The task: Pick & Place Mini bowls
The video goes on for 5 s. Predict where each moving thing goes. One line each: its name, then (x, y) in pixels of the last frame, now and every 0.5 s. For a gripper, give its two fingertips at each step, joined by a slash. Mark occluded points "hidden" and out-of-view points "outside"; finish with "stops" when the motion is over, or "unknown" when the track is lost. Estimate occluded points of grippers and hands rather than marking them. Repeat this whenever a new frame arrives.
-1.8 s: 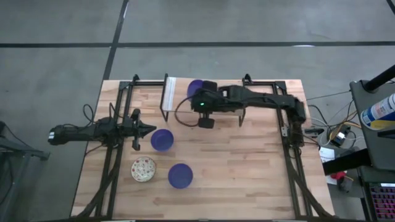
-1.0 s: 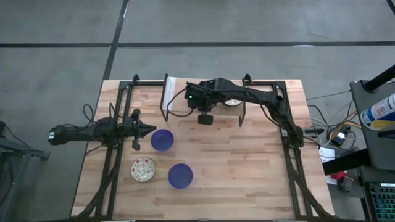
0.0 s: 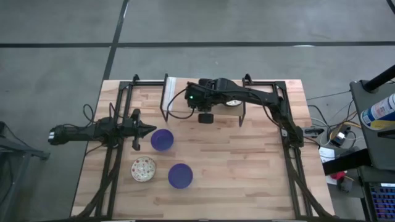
robot's left gripper: (156, 128)/(156, 128) (156, 128)/(156, 128) (156, 128)/(156, 128) (152, 121)/(152, 121) (151, 114)/(151, 114) (164, 125)/(164, 125) (169, 136)/(170, 139) (156, 170)/(157, 175) (150, 181)/(151, 185) (148, 180)/(149, 184) (146, 176)/(148, 180)
robot's right gripper: (201, 105)/(201, 102) (202, 119)/(202, 118) (204, 147)/(204, 147) (213, 174)/(213, 174) (223, 173)/(223, 173) (230, 166)/(230, 166) (230, 166)/(230, 166) (230, 164)/(230, 164) (228, 160)/(228, 160) stops

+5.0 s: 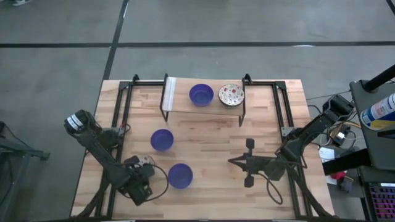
white floral patterned bowl: (143, 167) (141, 164) (146, 167) (163, 171) (169, 174) (171, 176) (173, 179) (174, 179) stops
robot's left gripper: (146, 176)/(148, 180) (147, 176)/(147, 177) (151, 179)/(151, 179) (165, 183)/(165, 183) (171, 191)/(171, 191) (171, 193)/(171, 193) (171, 193)/(171, 193) (171, 193)/(171, 193) stops
robot's right gripper: (228, 160)/(228, 160) (228, 160)/(228, 160) (227, 162)/(227, 162) (221, 173)/(219, 169) (207, 179)/(204, 173) (196, 180)/(192, 175) (188, 184)/(184, 180) (188, 187)/(186, 186) (191, 192)/(189, 191) (192, 194)/(189, 192) (190, 192)/(189, 192)

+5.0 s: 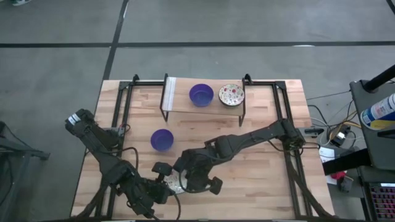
white floral patterned bowl: (176, 181) (177, 179) (178, 174) (180, 157) (188, 143) (202, 120) (212, 105) (221, 92) (230, 88) (231, 91) (231, 93)
robot's left gripper: (174, 192)/(174, 192) (176, 188)/(175, 191) (174, 180)/(173, 188) (161, 169)/(160, 177) (154, 156)/(156, 163) (157, 154)/(158, 158) (159, 151)/(160, 153) stops
robot's right gripper: (190, 192)/(189, 192) (189, 190)/(189, 190) (188, 184)/(188, 184) (187, 168)/(187, 168) (193, 155)/(193, 155) (203, 135)/(203, 135) (210, 123)/(210, 123) (217, 102)/(217, 102) (224, 100)/(224, 99) stops

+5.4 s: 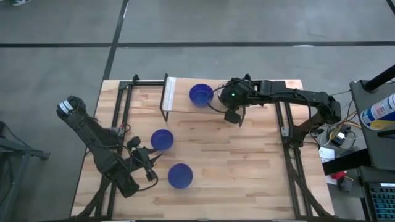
robot's left gripper: (161, 149)/(163, 154) (161, 149)/(163, 154) (161, 149)/(163, 153) (161, 149)/(163, 153) (161, 149)/(163, 154) (161, 149)/(163, 154) (161, 149)/(163, 154) (162, 151)/(164, 156) (166, 162)/(167, 166) (167, 158)/(169, 162) (169, 159)/(169, 159)
robot's right gripper: (224, 103)/(225, 102) (226, 103)/(226, 101) (226, 104)/(228, 99) (227, 103)/(228, 98) (224, 103)/(225, 99) (225, 102)/(225, 101) (224, 104)/(225, 102) (220, 106)/(221, 104) (213, 131)/(213, 130) (210, 159)/(209, 157) (204, 183)/(203, 181)

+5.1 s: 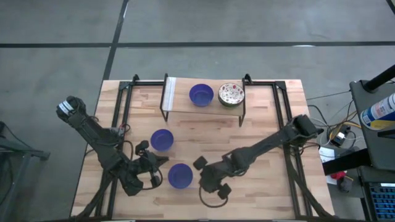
blue plastic bowl: (180, 176) (180, 176) (183, 176) (187, 143) (192, 111) (195, 91) (197, 91) (199, 91) stops
robot's right gripper: (201, 185)/(199, 183) (192, 188)/(188, 184) (192, 183)/(189, 181) (193, 170)/(193, 170) (192, 132)/(192, 132) (196, 100)/(196, 100) (197, 101)/(197, 101) (199, 102)/(199, 102) (198, 104)/(198, 100) (193, 119)/(192, 114) (192, 132)/(191, 128)

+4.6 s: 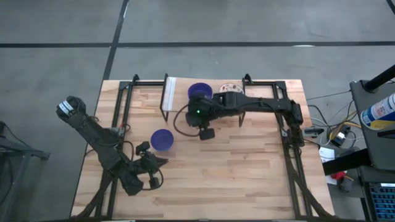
blue plastic bowl: (162, 140) (162, 140) (162, 140) (162, 140) (162, 140) (162, 139) (162, 140) (169, 153) (177, 166) (180, 175) (181, 177)
robot's left gripper: (168, 160)/(169, 161) (165, 152)/(167, 154) (162, 150)/(163, 153) (160, 146)/(161, 149) (162, 150)/(163, 154) (161, 148)/(162, 151) (163, 149)/(164, 152) (165, 152)/(165, 152) (175, 174)/(175, 174) (175, 186)/(175, 186) (175, 188)/(175, 188)
robot's right gripper: (192, 122)/(191, 118) (193, 133)/(191, 129) (195, 141)/(194, 137) (196, 142)/(195, 139) (198, 143)/(197, 140) (198, 144)/(197, 140) (197, 143)/(196, 141) (199, 152)/(197, 149) (198, 174)/(196, 171) (195, 186)/(190, 181) (194, 185)/(189, 179)

